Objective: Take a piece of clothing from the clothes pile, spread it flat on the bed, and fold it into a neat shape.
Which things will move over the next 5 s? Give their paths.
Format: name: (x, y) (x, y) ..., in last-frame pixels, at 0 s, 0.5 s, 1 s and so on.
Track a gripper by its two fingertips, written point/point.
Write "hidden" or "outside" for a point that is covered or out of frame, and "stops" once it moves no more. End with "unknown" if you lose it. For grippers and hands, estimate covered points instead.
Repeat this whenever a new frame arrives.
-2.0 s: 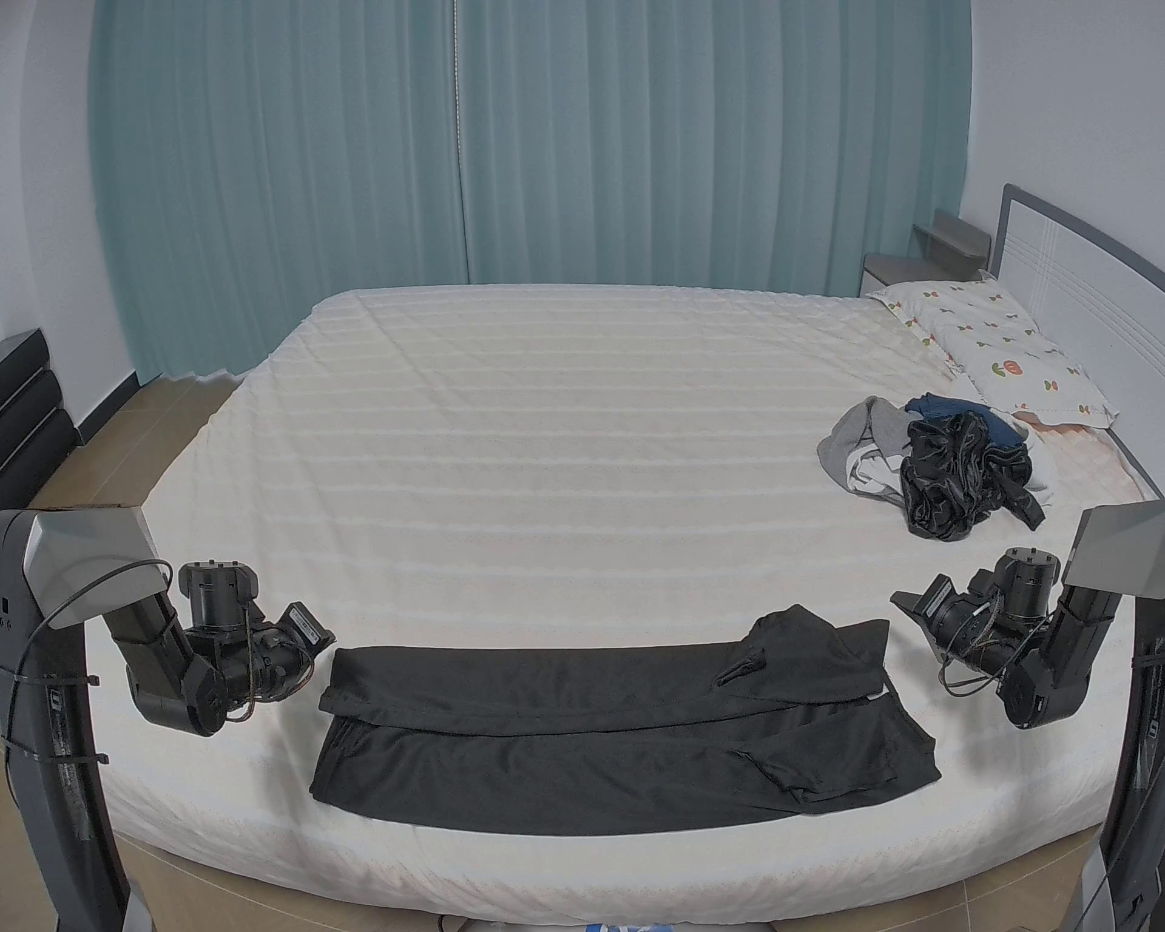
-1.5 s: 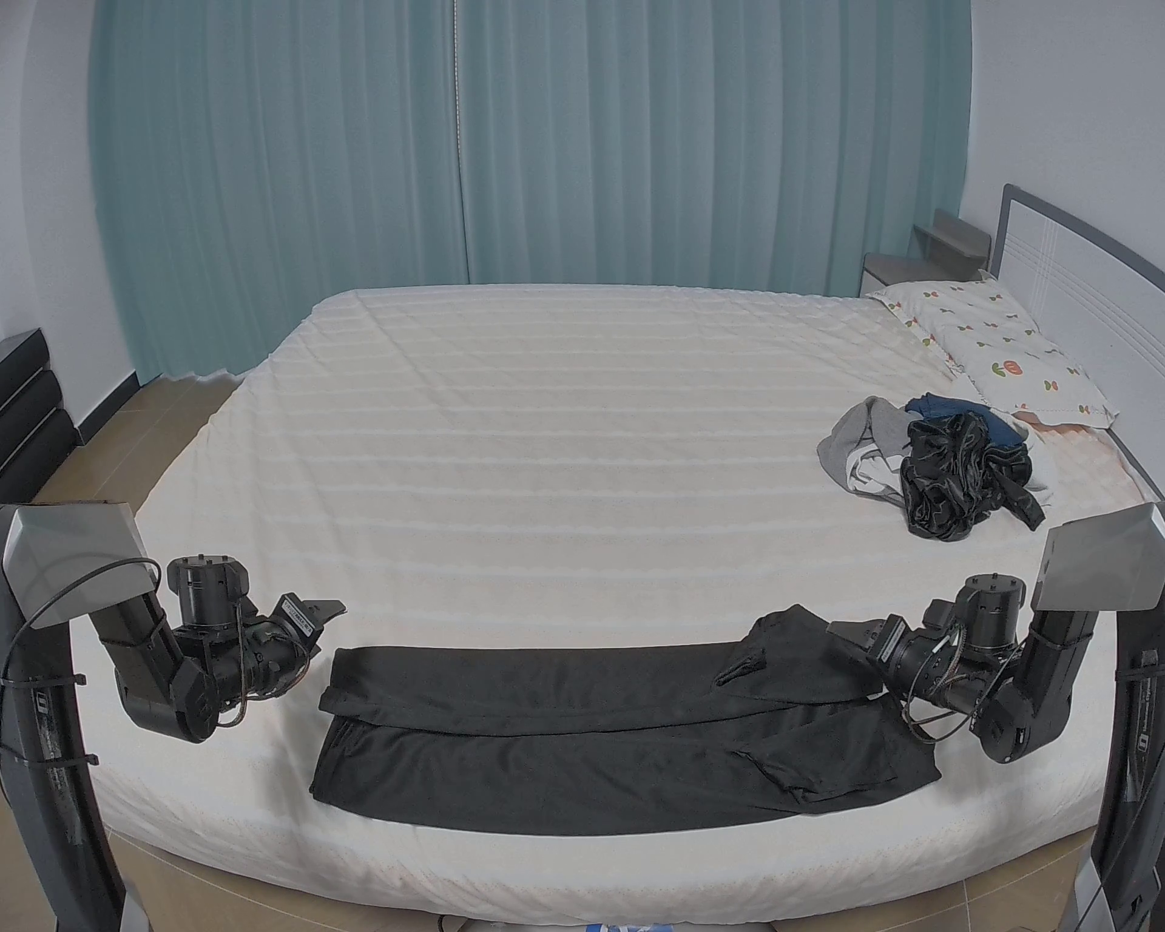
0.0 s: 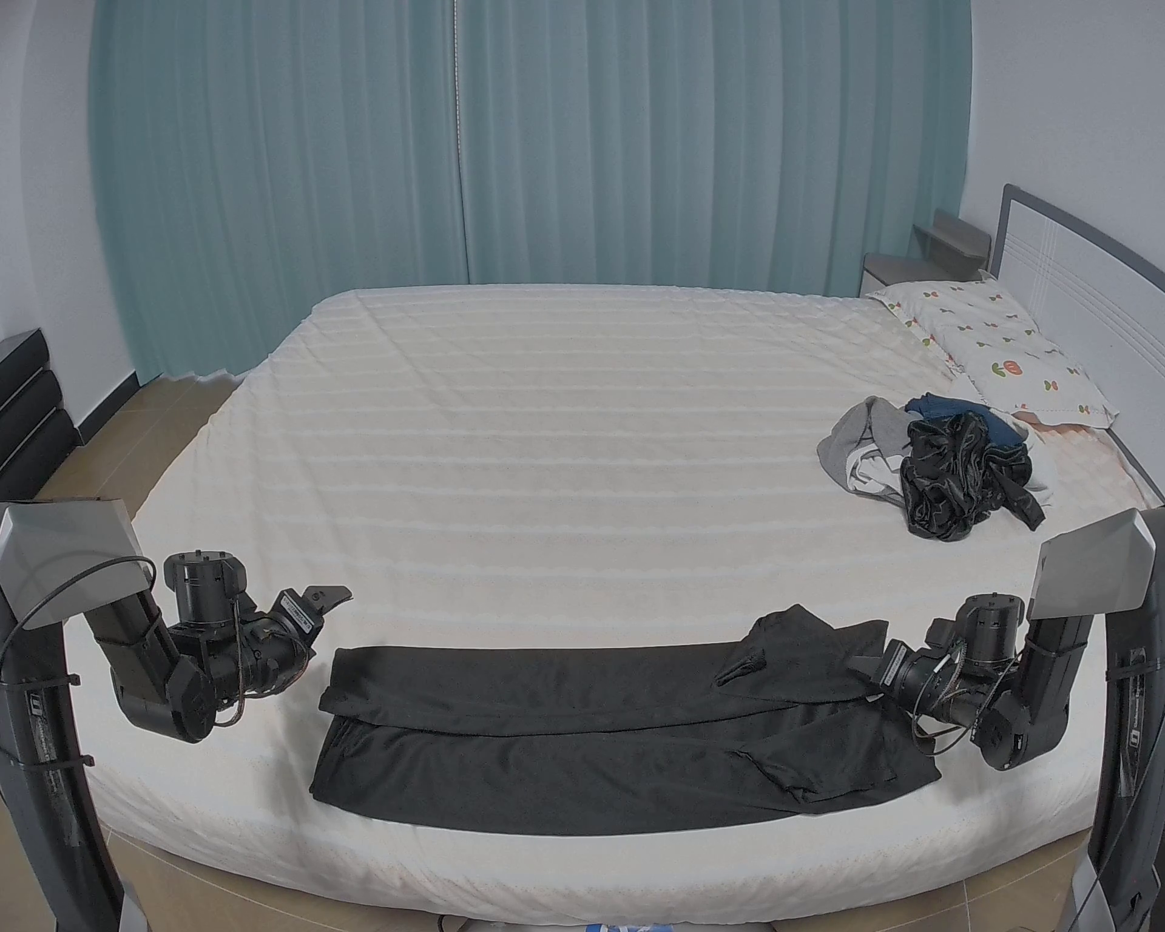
robot's right gripper: (857, 655)/(859, 657) (828, 628)/(867, 658) (830, 639)/(854, 657) (861, 657)/(863, 659) (867, 669)/(876, 674) (839, 613)/(882, 641) (744, 624)/(800, 653) (723, 637)/(781, 663) (706, 570)/(755, 612) (735, 564)/(783, 608) (716, 631)/(771, 670)

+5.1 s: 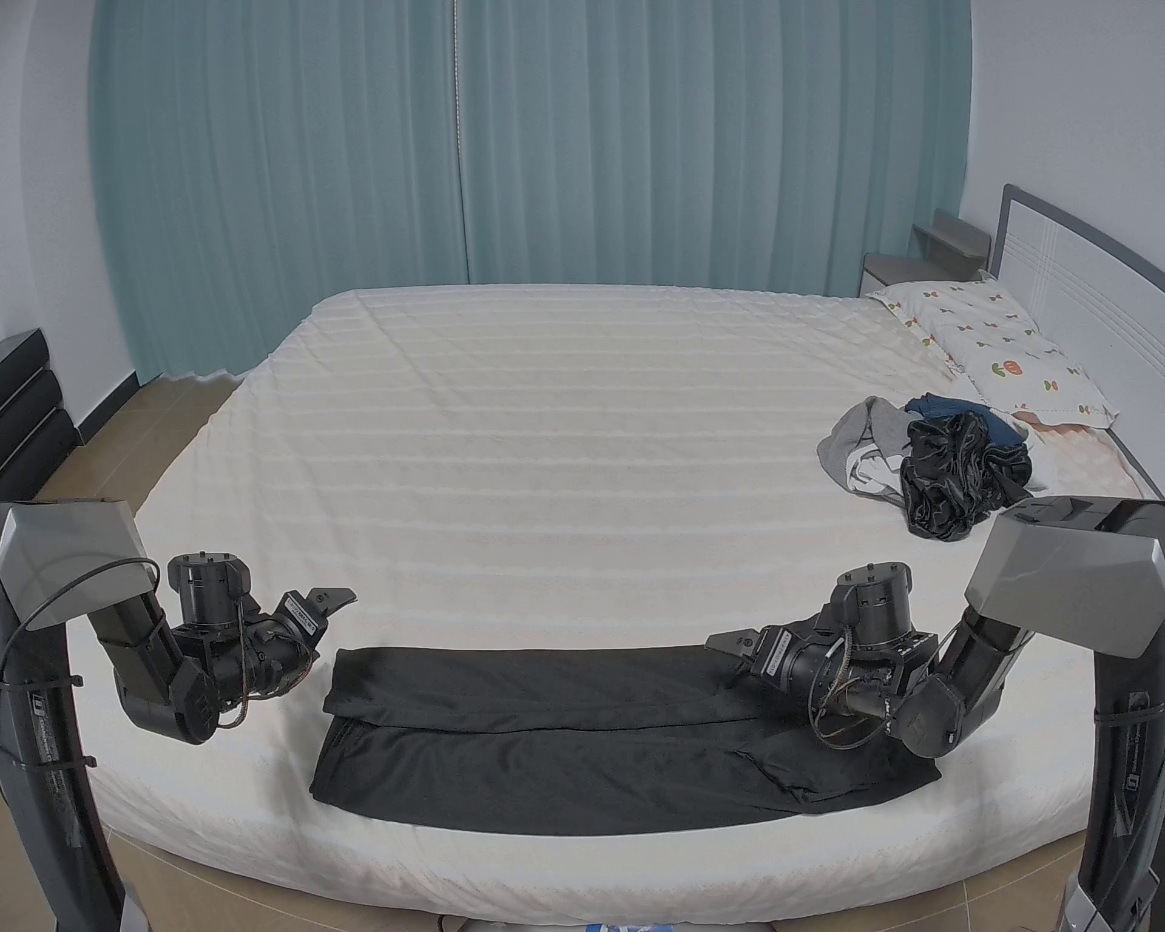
robot's left gripper: (317, 651)/(353, 595) (317, 651)/(353, 596) (317, 652)/(353, 597) (309, 646)/(346, 589) (292, 685)/(338, 628) (306, 723)/(352, 665) (348, 703)/(360, 687) (339, 693)/(342, 690) (338, 684)/(341, 680) (337, 673)/(339, 669) (336, 673)/(338, 669)
robot's right gripper: (709, 634)/(765, 672) (686, 603)/(738, 641) (732, 567)/(782, 607) (817, 628)/(870, 661) (837, 630)/(884, 676) (835, 655)/(878, 703) (830, 660)/(873, 708) (817, 663)/(860, 714) (801, 669)/(847, 718) (798, 658)/(845, 708) (824, 682)/(827, 684)

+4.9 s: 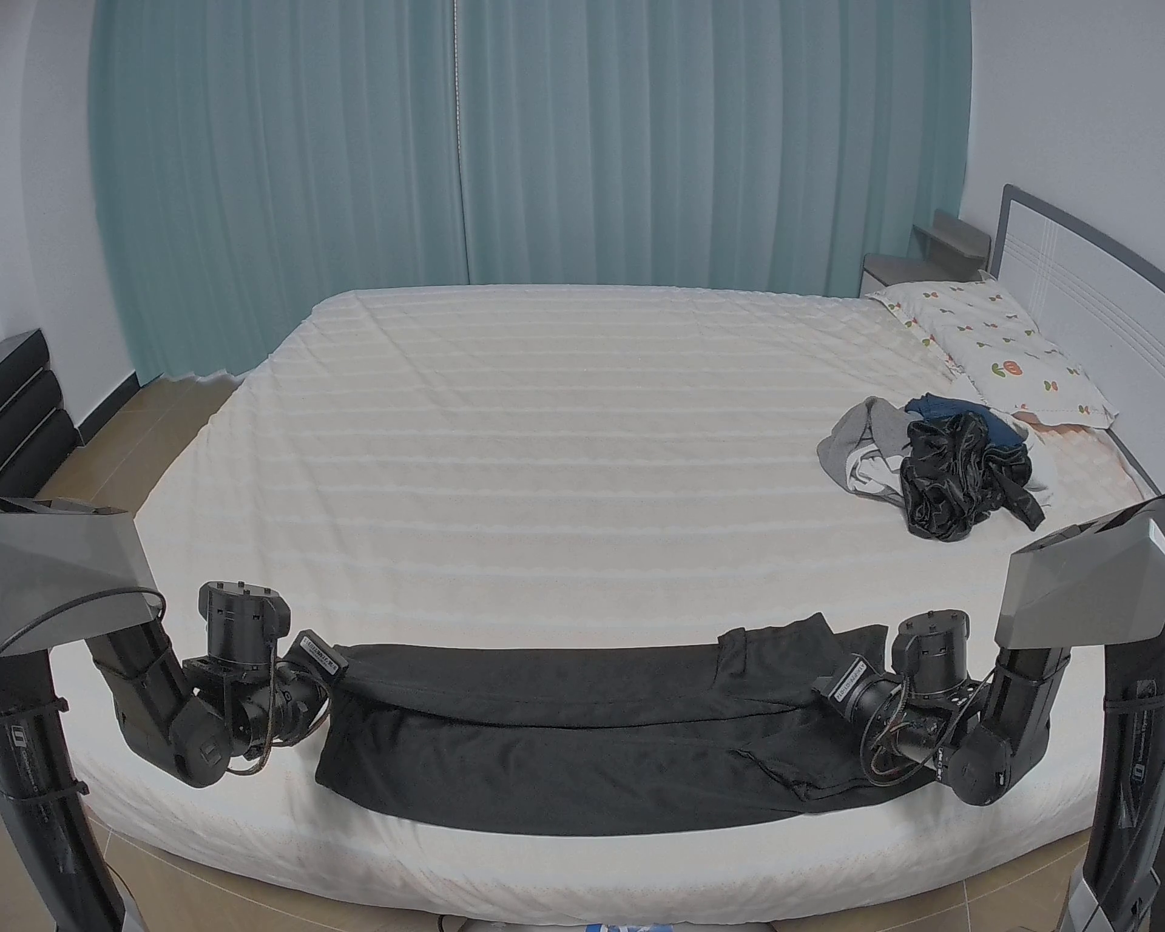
robot's left gripper: (336, 673)/(339, 669) (335, 655)/(338, 651) (332, 665)/(335, 662) (329, 679)/(332, 677) (321, 724)/(344, 709) (289, 714)/(352, 679) (309, 745)/(376, 743) (320, 771)/(371, 770) (318, 783)/(321, 783) (306, 791)/(312, 791) (264, 754)/(332, 748)
robot's right gripper: (822, 680)/(826, 684) (841, 657)/(843, 659) (848, 635)/(850, 638) (858, 649)/(861, 651) (848, 704)/(868, 717) (858, 677)/(900, 723) (869, 684)/(907, 735) (870, 687)/(908, 738) (870, 691)/(908, 741) stops

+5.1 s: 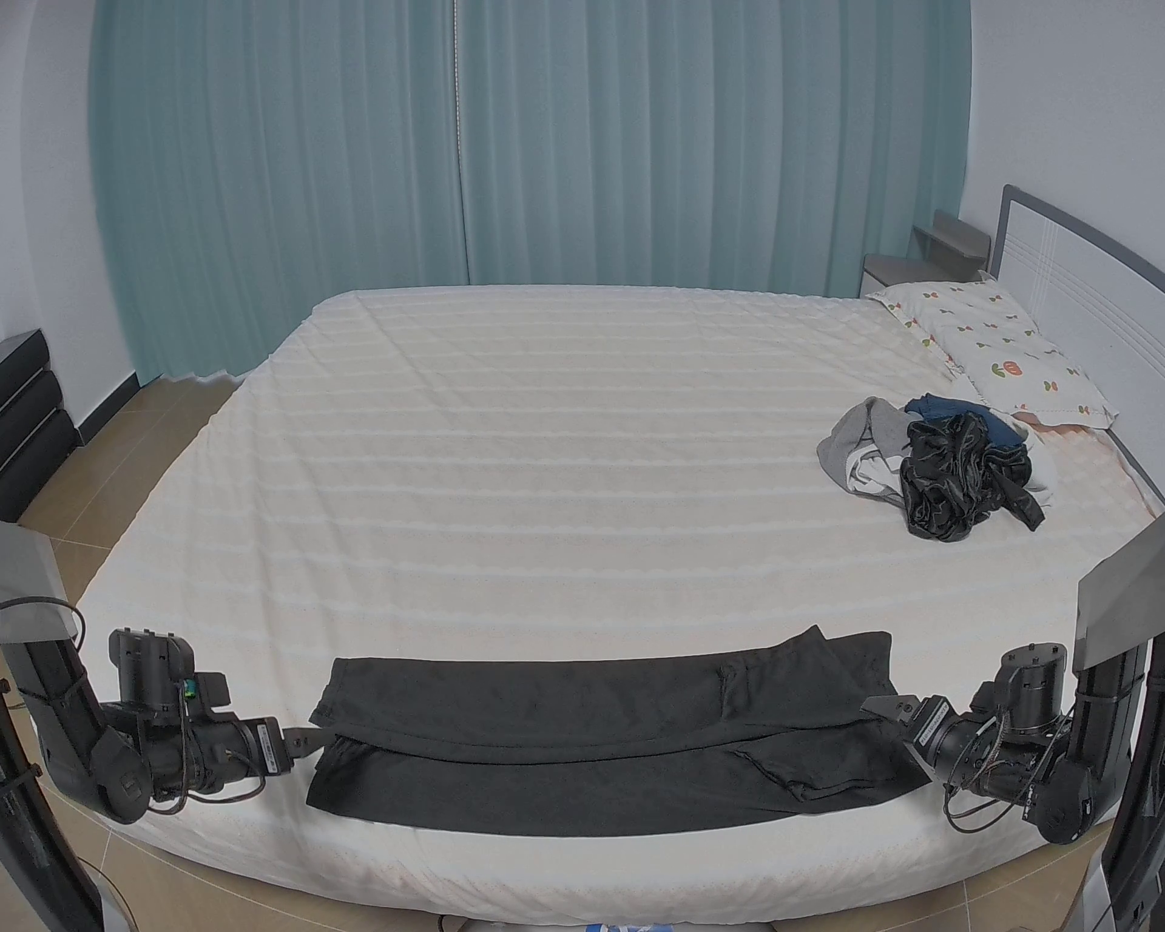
black trousers: (628, 741) (628, 741) (628, 741) (628, 740) (626, 739) (626, 733) (628, 712) (618, 708) (595, 710) (553, 711) (524, 722)
robot's left gripper: (265, 732)/(332, 725) (301, 713)/(370, 713) (328, 723)/(379, 724) (348, 715)/(352, 715) (345, 697)/(350, 696) (346, 686)/(351, 685) (348, 659)/(352, 657) (374, 667)/(379, 666) (421, 663)/(427, 662) (503, 639)/(509, 638) (566, 642)/(573, 641)
robot's right gripper: (868, 700)/(907, 749) (857, 709)/(898, 757) (849, 718)/(891, 766) (849, 718)/(890, 767) (850, 714)/(891, 764) (851, 713)/(892, 763) (852, 712)/(892, 761) (857, 705)/(897, 756) (876, 689)/(912, 743) stops

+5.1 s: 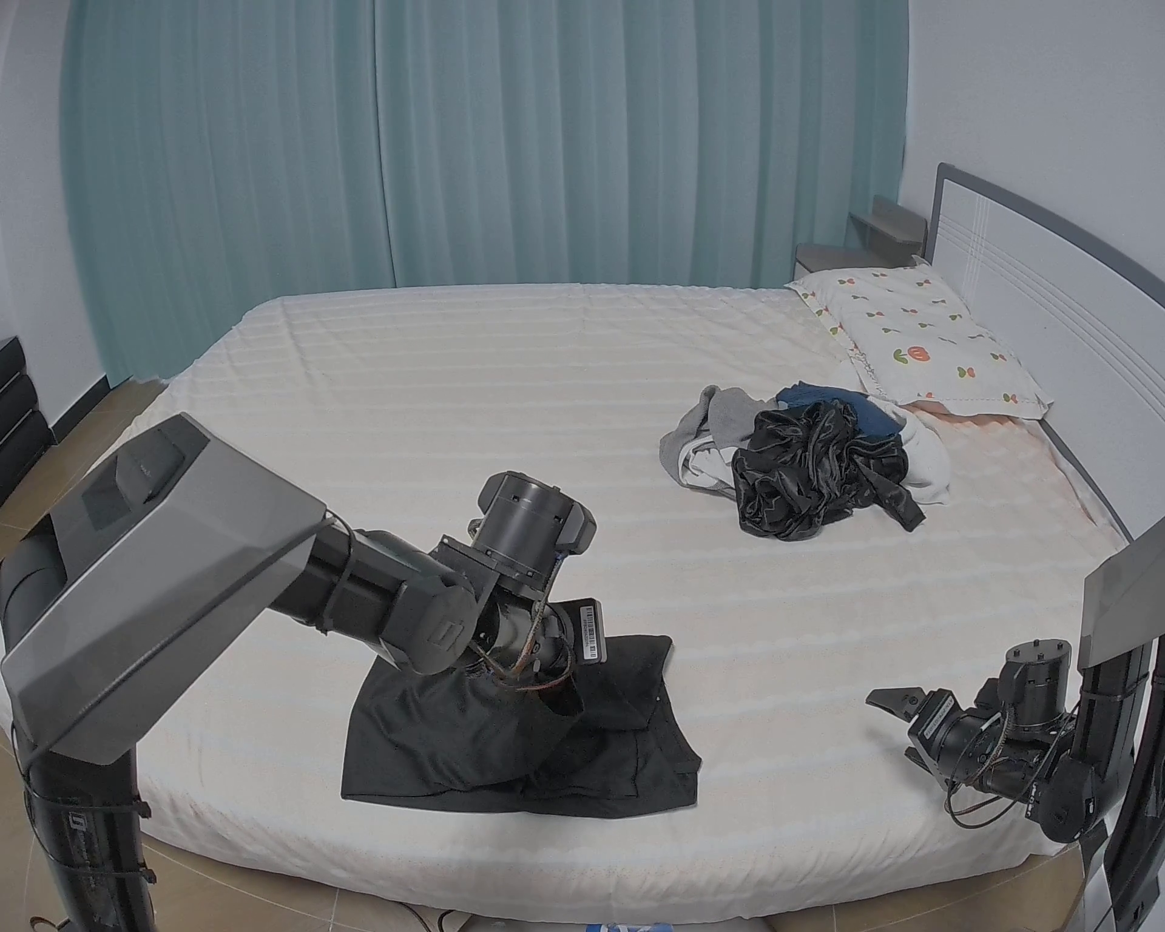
black trousers: (519, 724) (525, 724) (531, 724) (531, 724) (539, 697) (560, 697) (595, 700) (634, 704) (657, 706) stops
robot's left gripper: (569, 645)/(575, 644) (619, 641)/(625, 640) (576, 666)/(667, 643) (489, 724)/(572, 685) (426, 742)/(487, 681) (367, 698)/(411, 627) (353, 696)/(392, 628) (354, 705)/(393, 637) stops
robot's right gripper: (874, 692)/(910, 745) (873, 692)/(909, 746) (873, 693)/(909, 746) (868, 697)/(905, 749) (831, 712)/(873, 759) (768, 699)/(821, 729) (744, 689)/(800, 706) (741, 687)/(798, 697) (758, 695)/(791, 700) (800, 713)/(803, 713) (800, 731)/(826, 734)

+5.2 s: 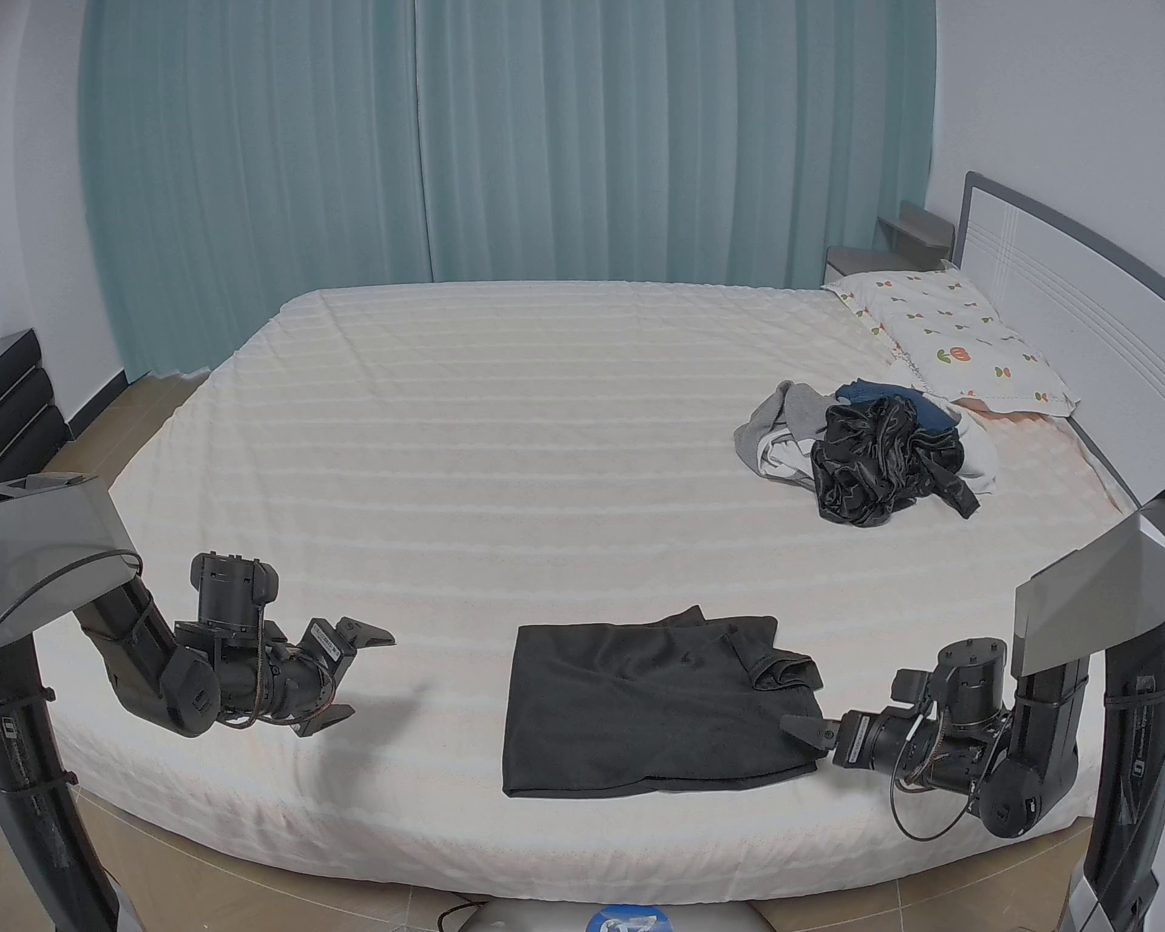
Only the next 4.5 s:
robot's right gripper: (785, 703)/(842, 711) (733, 636)/(791, 656) (668, 651)/(733, 667) (714, 608)/(777, 633) (750, 599)/(808, 618) (769, 616)/(788, 623) (791, 605)/(794, 607) (780, 602)/(831, 632) (779, 695)/(832, 715) (787, 732)/(809, 738)

